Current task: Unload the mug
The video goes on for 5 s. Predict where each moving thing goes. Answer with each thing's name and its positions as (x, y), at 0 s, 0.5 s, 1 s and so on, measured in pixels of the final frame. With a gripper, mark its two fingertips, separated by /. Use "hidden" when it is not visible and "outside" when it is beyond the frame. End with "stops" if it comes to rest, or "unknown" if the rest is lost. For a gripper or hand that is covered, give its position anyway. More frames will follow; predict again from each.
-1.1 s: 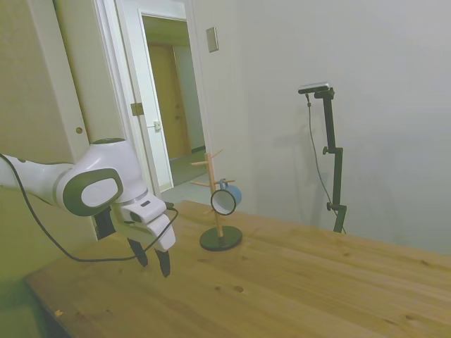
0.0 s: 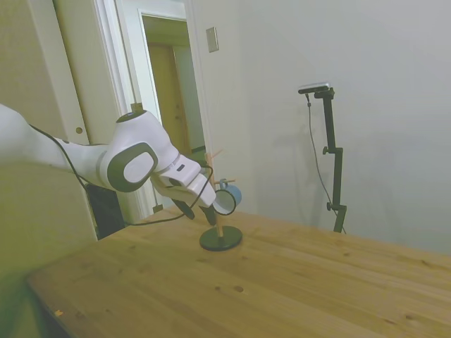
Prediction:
blue mug: (226, 199) (226, 199) (226, 199) (226, 198) (226, 198) (226, 198) (224, 196) (225, 199) (243, 224) (261, 249) (274, 271)
gripper: (214, 223)/(194, 217) (240, 210)/(221, 205) (251, 209)/(232, 205) (252, 207)/(232, 203) (249, 204)/(235, 202) (242, 202)/(237, 201) (234, 201)/(234, 201) (238, 193)/(238, 193) (262, 204)/(262, 204) (292, 254)/(292, 254) (287, 279)/(287, 279)

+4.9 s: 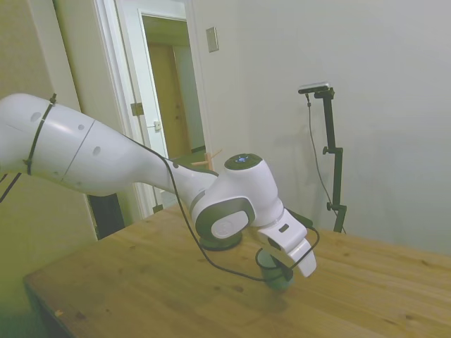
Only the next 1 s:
blue mug: (275, 270) (271, 275) (270, 278)
gripper: (289, 277)/(289, 277) (283, 285)/(283, 285) (283, 288)/(283, 288)

